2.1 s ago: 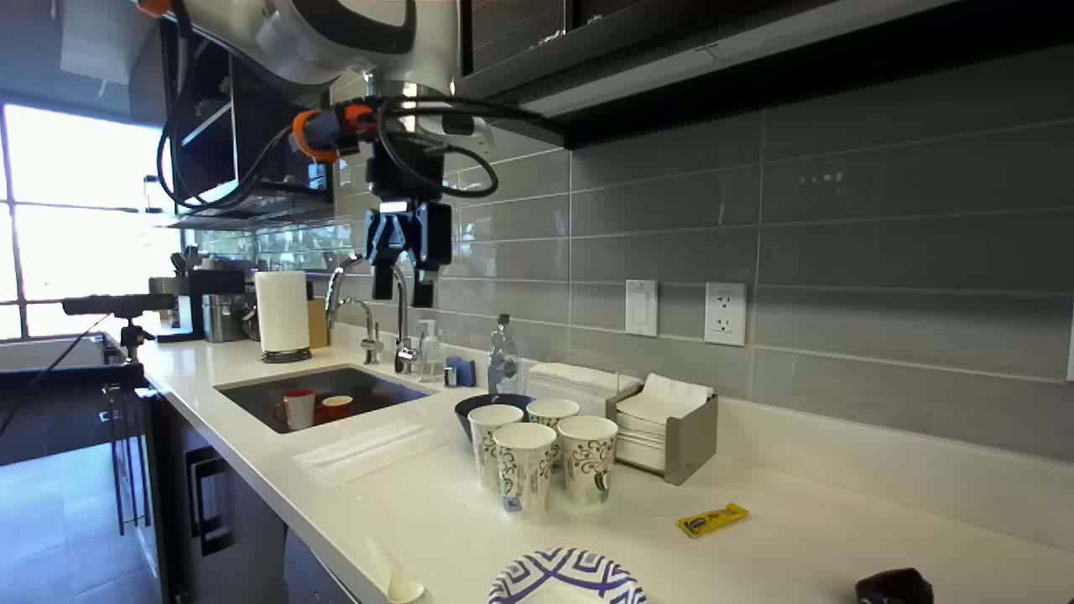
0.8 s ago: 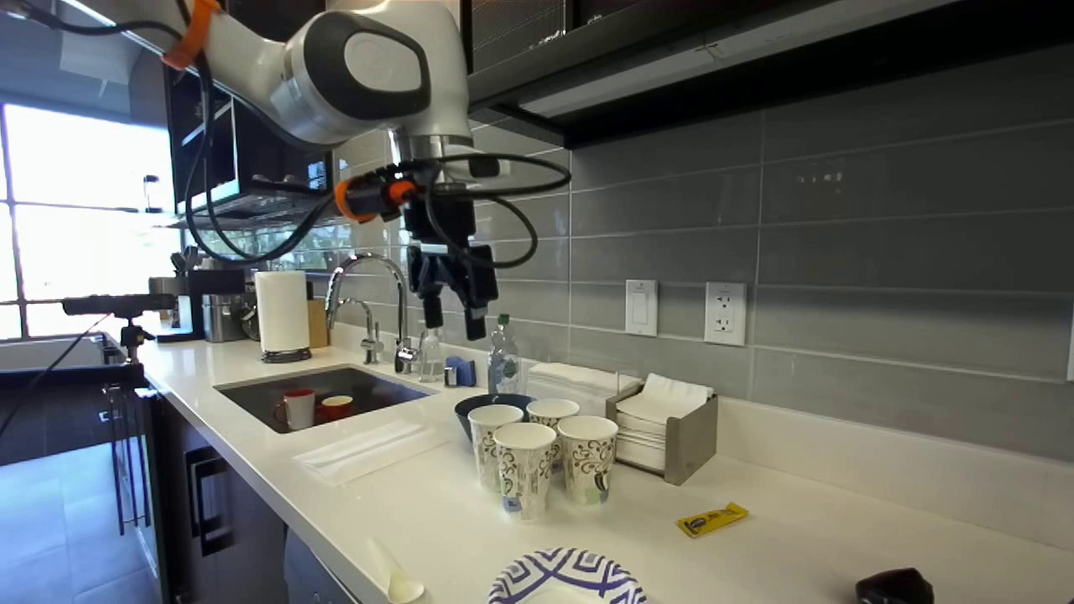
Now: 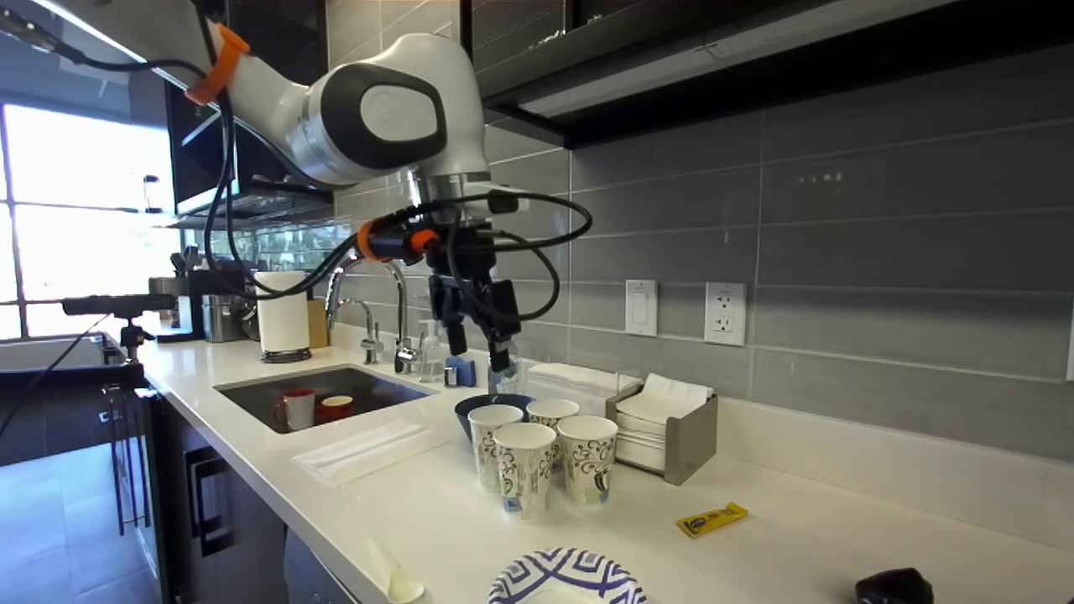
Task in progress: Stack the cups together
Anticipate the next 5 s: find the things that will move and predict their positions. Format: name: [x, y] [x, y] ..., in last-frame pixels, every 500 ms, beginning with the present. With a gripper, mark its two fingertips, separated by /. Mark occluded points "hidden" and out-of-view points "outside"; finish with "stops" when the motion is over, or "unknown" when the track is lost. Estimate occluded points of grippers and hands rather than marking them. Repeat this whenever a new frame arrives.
patterned paper cup: [524, 470] [524, 470] [524, 470] [524, 470] [525, 471] [532, 471] [526, 450] [532, 410] [537, 371] [551, 369] [562, 373]
gripper: [501, 368]/[462, 354] [526, 398]/[487, 379] [541, 440]/[501, 417] [563, 450]/[524, 429] [557, 462]/[540, 450] [555, 450]/[554, 449] [545, 419]/[543, 418] [543, 344]/[542, 344] [561, 327]/[559, 326] [573, 345]/[571, 345] [590, 349]/[588, 348]

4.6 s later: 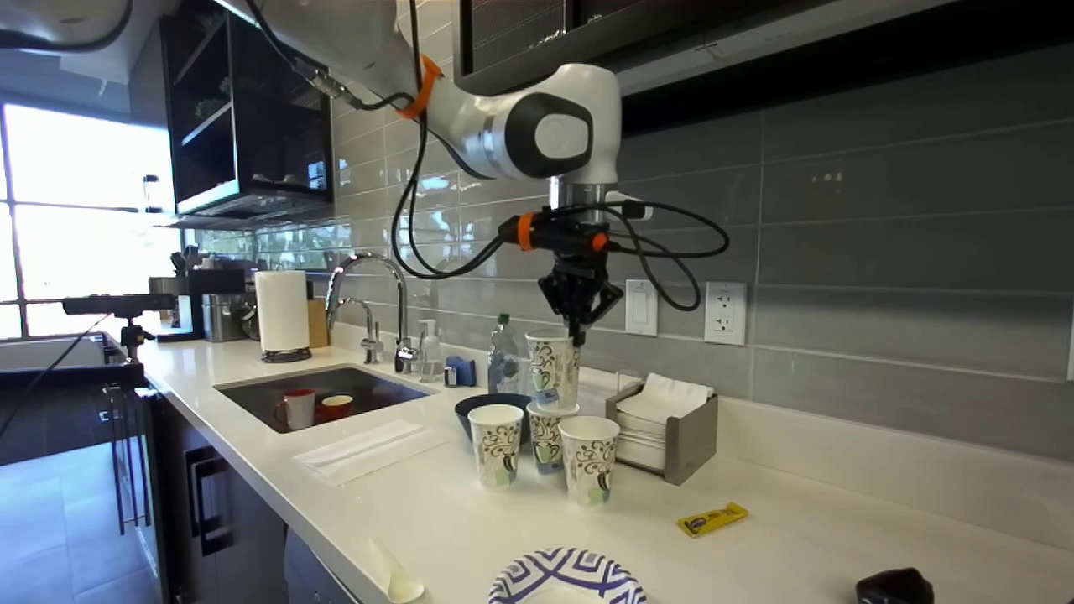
gripper: [578, 347]/[576, 346] [590, 350]/[588, 349] [592, 358]/[583, 356] [610, 353]/[574, 344] [593, 336]/[543, 323] [532, 364]/[486, 346] [517, 401]/[481, 377] [523, 426]/[492, 397] [515, 444]/[492, 417] [509, 442]/[500, 431] [507, 423]/[506, 423]

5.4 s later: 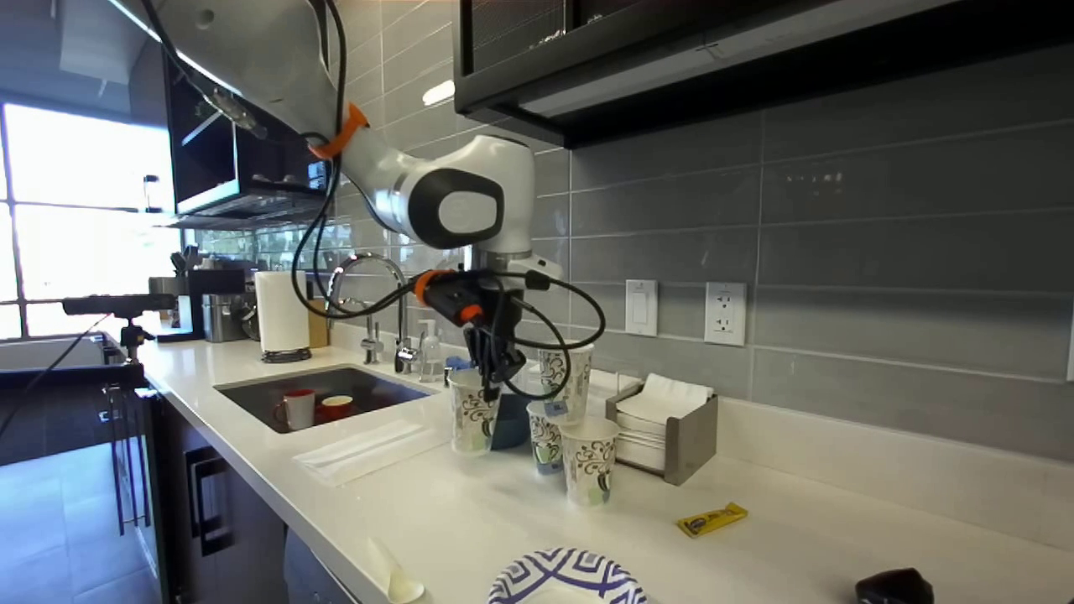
patterned paper cup: [475, 411] [461, 363] [473, 294] [494, 287] [515, 280] [530, 279] [539, 284] [547, 293] [553, 303] [558, 325] [562, 357]
gripper: [490, 400]/[490, 400] [478, 342]/[477, 341] [495, 271]/[494, 271] [501, 266]/[500, 265] [534, 253]/[533, 253] [546, 254]/[545, 253] [559, 258]/[558, 258] [569, 269]/[568, 269] [574, 278]/[572, 278] [576, 289]/[575, 289] [587, 296]/[568, 293]

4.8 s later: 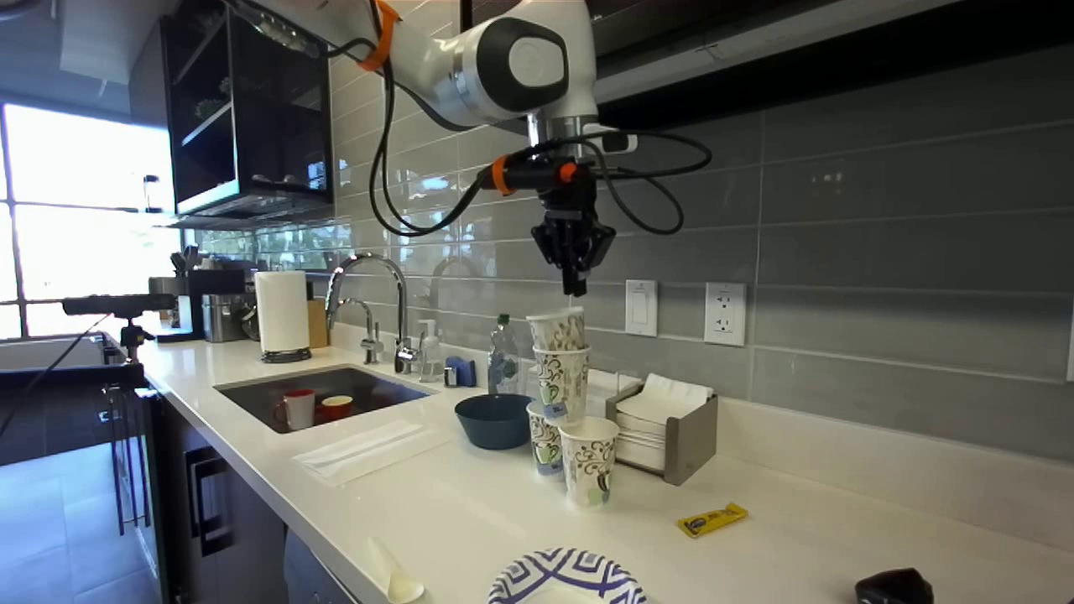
patterned paper cup: [562, 384] [564, 383] [564, 383] [564, 383] [564, 383] [564, 383] [563, 383] [559, 378] [560, 364] [556, 352] [564, 364]
patterned paper cup: [561, 347] [564, 372] [564, 374] [564, 374] [564, 374] [564, 374] [563, 374] [558, 369] [558, 356] [554, 343] [562, 355]
gripper: [581, 296]/[573, 294] [595, 289]/[562, 284] [598, 289]/[559, 282] [601, 305]/[557, 296] [600, 338]/[558, 326] [598, 359]/[560, 345] [585, 368]/[569, 362] [579, 363]/[577, 362] [579, 330]/[577, 330] [579, 325]/[576, 324] [585, 342]/[583, 342]

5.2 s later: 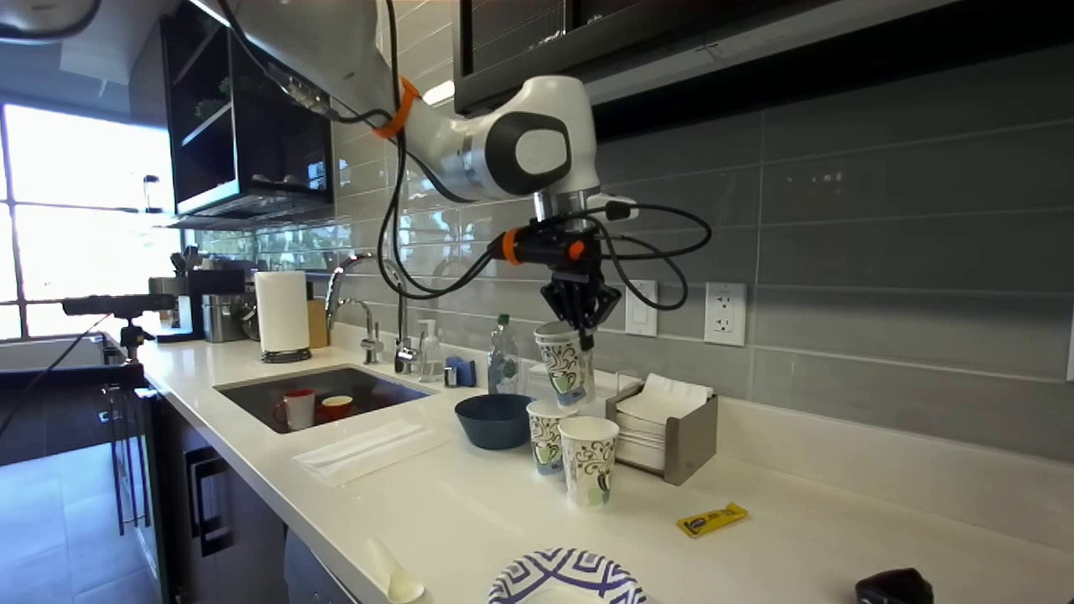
patterned paper cup: [567, 369] [577, 358] [571, 356] [563, 359] [557, 366] [553, 372] [549, 381] [552, 408] [554, 431] stops
patterned paper cup: [566, 361] [575, 350] [569, 349] [562, 353] [557, 359] [553, 365] [549, 374] [552, 401] [554, 424] stops
gripper: [587, 349]/[584, 348] [598, 340]/[595, 340] [592, 339]/[590, 339] [586, 343]/[584, 343] [581, 349]/[579, 348] [577, 357]/[575, 356] [572, 362]/[569, 361] [584, 363]/[558, 355] [607, 374]/[564, 361] [624, 408]/[579, 392] [626, 431]/[579, 413]

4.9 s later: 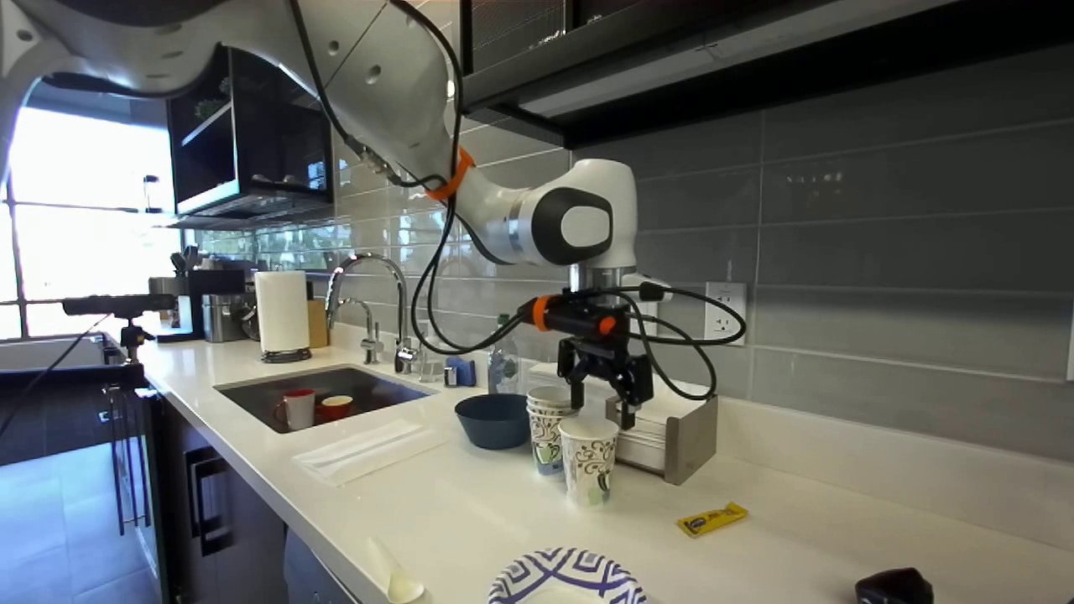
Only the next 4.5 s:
patterned paper cup: [587, 460] [587, 460] [581, 460] [594, 432] [581, 387] [560, 337] [547, 336] [542, 346] [543, 352] [544, 359]
gripper: [626, 428]/[579, 410] [619, 447]/[583, 432] [603, 450]/[592, 446] [610, 422]/[608, 421] [610, 342]/[608, 342] [579, 306]/[577, 306] [561, 315]/[559, 314] [560, 333]/[558, 332] [559, 340]/[557, 339] [560, 346]/[558, 346]

